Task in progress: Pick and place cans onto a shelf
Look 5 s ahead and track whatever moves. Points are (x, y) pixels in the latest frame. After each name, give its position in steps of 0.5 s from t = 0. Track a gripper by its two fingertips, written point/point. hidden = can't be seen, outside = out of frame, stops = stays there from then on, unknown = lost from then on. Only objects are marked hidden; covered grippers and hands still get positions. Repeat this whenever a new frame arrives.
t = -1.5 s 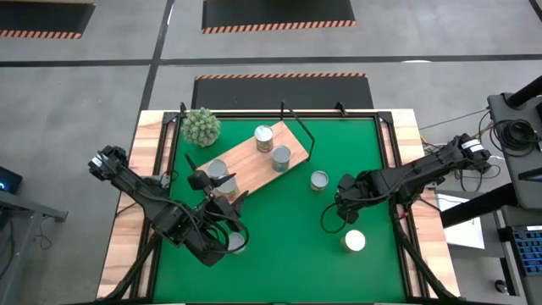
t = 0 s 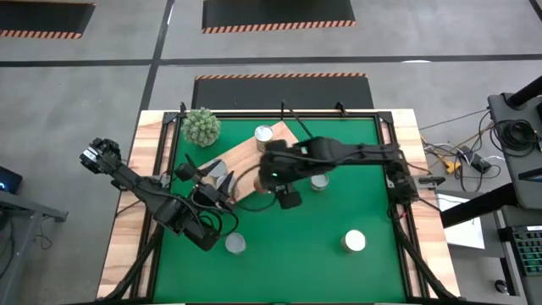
orange-labelled can: (263, 182) hidden hidden hidden (255, 175) (255, 174) (255, 174) (255, 174) hidden hidden hidden
robot's left gripper: (222, 160)/(233, 170) (222, 160)/(233, 170) (222, 160)/(233, 170) (222, 160)/(233, 170) (222, 160)/(233, 170) (230, 169)/(239, 180) (240, 180)/(247, 192) (258, 186)/(259, 188) (260, 170)/(260, 170) (258, 166)/(258, 166) (255, 168)/(255, 168)
robot's right gripper: (273, 189)/(268, 168) (262, 180)/(257, 163) (259, 180)/(254, 162) (257, 180)/(252, 162) (257, 180)/(251, 160) (280, 202)/(274, 179) (301, 222)/(297, 198) (325, 209)/(322, 189) (337, 193)/(336, 191) (342, 190)/(342, 190) (341, 189)/(341, 189)

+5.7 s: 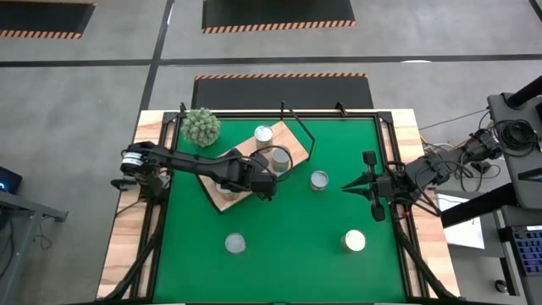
yellow-labelled can: (353, 241) (353, 241) (353, 241) (353, 241) (353, 241) (353, 241) (351, 242) (348, 241) (345, 238) (341, 233) (336, 227)
robot's left gripper: (254, 170)/(254, 170) (265, 174)/(265, 174) (280, 230)/(280, 230) (286, 232)/(286, 232) (285, 220)/(285, 220) (288, 212)/(288, 212) (288, 212)/(288, 212) (288, 212)/(288, 212) (287, 212)/(287, 212) (284, 207)/(284, 207) (284, 207)/(284, 207)
robot's right gripper: (341, 189)/(341, 189) (341, 190)/(341, 189) (331, 201)/(331, 201) (355, 231)/(355, 231) (362, 239)/(361, 233) (366, 252)/(365, 230) (361, 258)/(358, 235) (354, 252)/(352, 234) (353, 248)/(351, 232) (349, 242)/(348, 227) (343, 239)/(344, 223)

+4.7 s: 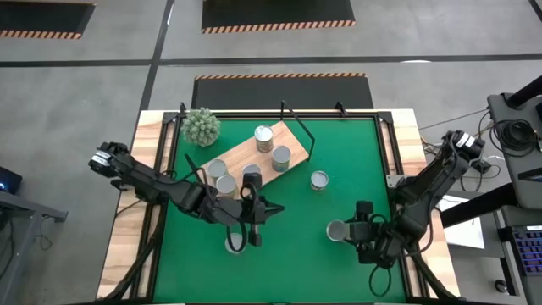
yellow-labelled can: (340, 231) (333, 225) (330, 212) (326, 200) (317, 204) (309, 207) (306, 202) (303, 198) stops
robot's left gripper: (284, 207)/(284, 207) (285, 207)/(285, 207) (285, 208)/(285, 208) (286, 208)/(286, 208) (286, 208)/(286, 208) (281, 200)/(281, 200) (281, 200)/(283, 203) (291, 207)/(293, 226) (295, 203)/(297, 216) (299, 202)/(300, 206) (300, 206)/(300, 206)
robot's right gripper: (346, 241)/(345, 226) (339, 238)/(339, 222) (339, 230)/(339, 226) (335, 204)/(336, 189) (330, 201)/(330, 186) (312, 217)/(309, 201) (305, 206)/(307, 189) stops

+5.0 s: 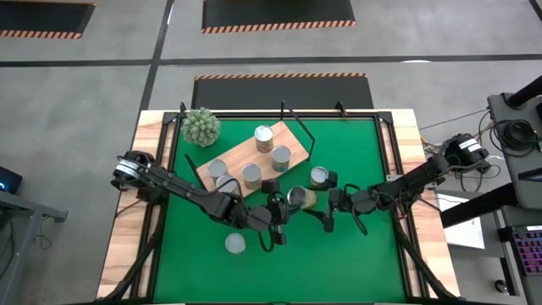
yellow-labelled can: (302, 198) (294, 202) (256, 164) (249, 159) (242, 154) stops
robot's left gripper: (300, 206)/(300, 206) (292, 209)/(292, 209) (257, 175)/(257, 175) (242, 150)/(242, 150) (238, 151)/(238, 151) (238, 153)/(238, 153) (239, 153)/(239, 153) stops
robot's right gripper: (303, 209)/(305, 189) (307, 212)/(307, 191) (321, 201)/(321, 178) (317, 193)/(318, 168) (314, 188)/(317, 163) stops

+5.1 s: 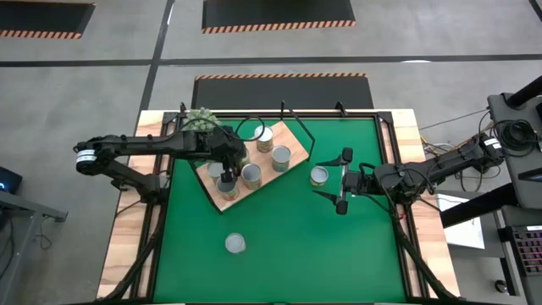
robot's left gripper: (240, 154)/(240, 158) (243, 150)/(244, 154) (242, 157)/(242, 157) (242, 157)/(242, 157) (248, 158)/(248, 158) (258, 174)/(258, 174) (255, 171)/(255, 171) (254, 172)/(254, 172) (258, 175)/(258, 175) (255, 183)/(255, 183) (245, 176)/(245, 176)
robot's right gripper: (313, 189)/(315, 165) (313, 189)/(315, 165) (313, 189)/(315, 166) (313, 190)/(315, 166) (313, 190)/(315, 166) (313, 190)/(315, 166) (313, 190)/(315, 166) (313, 190)/(315, 166) (313, 191)/(315, 167) (309, 189)/(311, 170) (305, 176)/(306, 172)

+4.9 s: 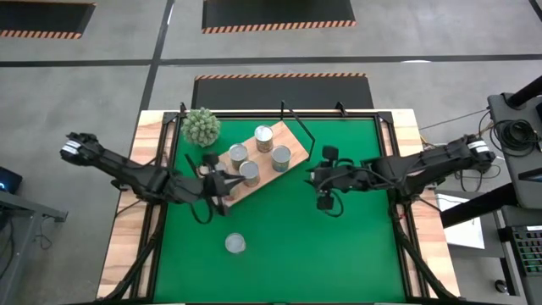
robot's right gripper: (303, 179)/(304, 172) (310, 171)/(310, 171) (282, 155)/(282, 155) (279, 154)/(279, 154) (279, 154)/(279, 154) (268, 140)/(268, 140) (264, 132)/(264, 132) (267, 139)/(267, 138) stops

